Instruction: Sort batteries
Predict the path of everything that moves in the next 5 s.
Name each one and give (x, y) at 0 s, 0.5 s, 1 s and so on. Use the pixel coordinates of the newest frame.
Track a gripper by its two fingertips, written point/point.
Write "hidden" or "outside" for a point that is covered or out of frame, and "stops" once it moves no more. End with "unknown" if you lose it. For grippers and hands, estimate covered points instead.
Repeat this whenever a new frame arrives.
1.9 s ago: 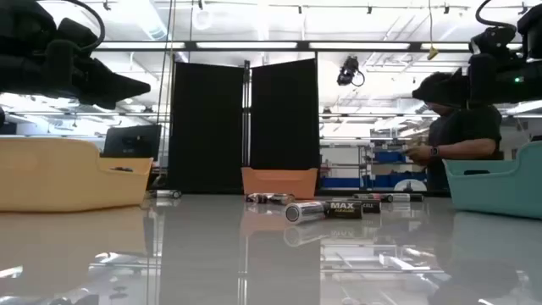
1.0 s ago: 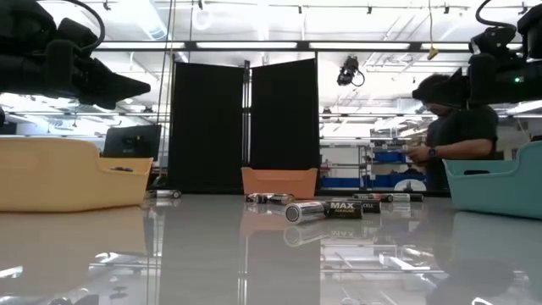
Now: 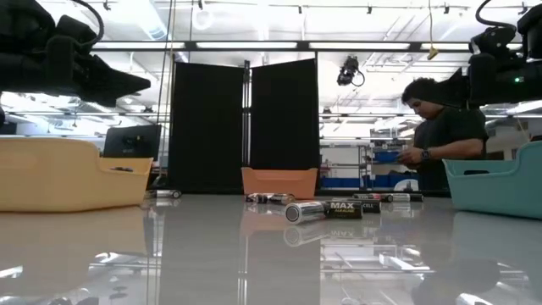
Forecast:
robot's left gripper: (149, 83)/(149, 83) (147, 60)/(147, 60) (182, 54)/(182, 54) (189, 97)/(189, 97) (183, 153)/(183, 153) (182, 180)/(174, 180) (183, 182)/(171, 183) (179, 196)/(167, 197) (177, 198)/(171, 198) stops

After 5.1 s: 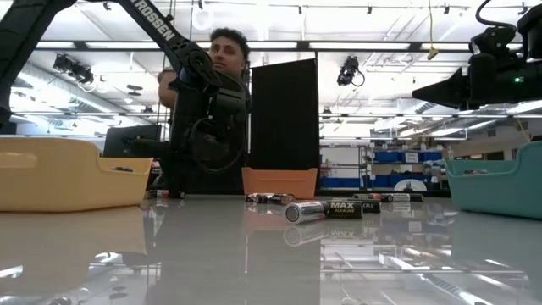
black battery with red end: (172, 194) (184, 173) (189, 136) (117, 102) hidden hidden hidden hidden hidden hidden hidden
robot's left gripper: (177, 199)/(173, 199) (191, 185)/(187, 184) (192, 134)/(189, 133) (125, 107)/(119, 105) (92, 170)/(85, 170) (95, 192)/(88, 192) (103, 185)/(89, 185) (159, 132)/(157, 132) (270, 92)/(270, 92) (266, 117)/(266, 117) (249, 135)/(249, 135)
robot's right gripper: (413, 95)/(413, 96) (413, 95)/(413, 96) (413, 95)/(413, 96) (413, 95)/(413, 96) (413, 95)/(413, 96) (413, 95)/(413, 96) (413, 95)/(413, 96) (413, 95)/(413, 96) (413, 94)/(413, 95) (413, 83)/(413, 84) (416, 62)/(417, 63)

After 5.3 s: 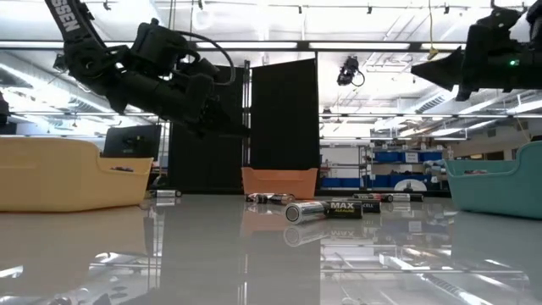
robot's left gripper: (250, 131)/(250, 131) (254, 121)/(254, 120) (253, 122)/(253, 121) (253, 122)/(253, 122) (252, 126)/(252, 126) (251, 129)/(251, 129) (251, 128)/(251, 128) (251, 129)/(251, 129) (251, 128)/(251, 128) (244, 143)/(244, 143) (244, 152)/(244, 152)
robot's right gripper: (410, 72)/(410, 73) (407, 99)/(407, 100) (420, 158)/(424, 159) (416, 188)/(422, 187) (415, 203)/(419, 202) (422, 199)/(424, 198) (435, 133)/(437, 133) (540, 129)/(540, 131) (520, 187)/(516, 185) (524, 206)/(519, 204) (523, 205)/(513, 201)

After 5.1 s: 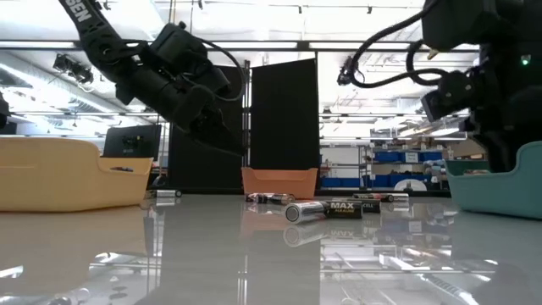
black and silver battery: (258, 197) (258, 197) (258, 197) (258, 197) (258, 197) (253, 196) (261, 167) (268, 145) hidden hidden hidden
robot's left gripper: (245, 152)/(245, 152) (250, 173)/(250, 173) (249, 188)/(251, 188) (253, 186)/(255, 186) (260, 202)/(263, 202) (257, 199)/(258, 200) (258, 141)/(258, 141) (273, 171)/(273, 170) (274, 183)/(274, 184) (273, 190)/(274, 190) (276, 178)/(277, 179)
robot's right gripper: (522, 196)/(510, 192) (485, 142)/(476, 140) (467, 135)/(460, 132) (462, 134)/(456, 131) (462, 134)/(456, 131) (461, 134)/(455, 131) (460, 133)/(455, 131) (456, 132)/(451, 130) (449, 132)/(446, 130) (444, 133)/(441, 131) (441, 133)/(439, 131)

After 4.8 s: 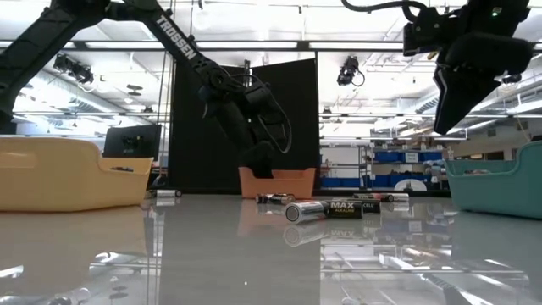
robot's left gripper: (273, 188)/(274, 189) (284, 153)/(285, 153) (263, 101)/(263, 99) (247, 92)/(246, 90) (247, 94)/(246, 92) (247, 97)/(246, 95) (247, 98)/(246, 96) (247, 100)/(246, 98) (246, 101)/(246, 100) (246, 104)/(245, 103) (246, 106)/(245, 104)
robot's right gripper: (442, 133)/(439, 131) (428, 136)/(426, 135) (384, 128)/(384, 132) (366, 158)/(368, 162) (372, 160)/(373, 163) (367, 169)/(367, 171) (364, 167)/(364, 167) (361, 153)/(361, 161) (360, 162)/(361, 170) (370, 154)/(370, 162) (368, 173)/(367, 180)

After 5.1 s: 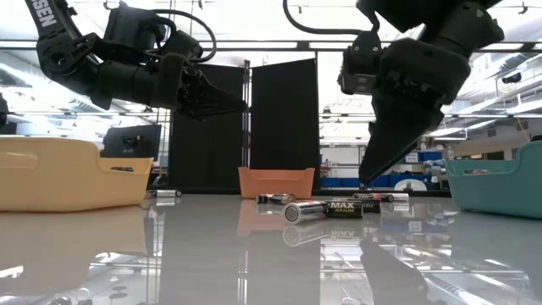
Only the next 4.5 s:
black and copper Duracell battery: (356, 206) (354, 206) (352, 205) (351, 205) (350, 193) (422, 114) hidden hidden hidden hidden
robot's left gripper: (246, 106)/(245, 104) (245, 109)/(244, 107) (245, 109)/(244, 107) (245, 109)/(244, 108) (245, 109)/(244, 108) (245, 109)/(244, 108) (245, 109)/(244, 107) (244, 111)/(243, 109) (242, 118)/(241, 115) (242, 118)/(242, 115)
robot's right gripper: (364, 176)/(364, 183) (361, 188)/(361, 193) (363, 209)/(364, 211) (362, 211)/(362, 211) (360, 192)/(360, 193) (452, 111)/(450, 113) outside outside/(540, 198) outside/(525, 158) (416, 136)/(410, 136)

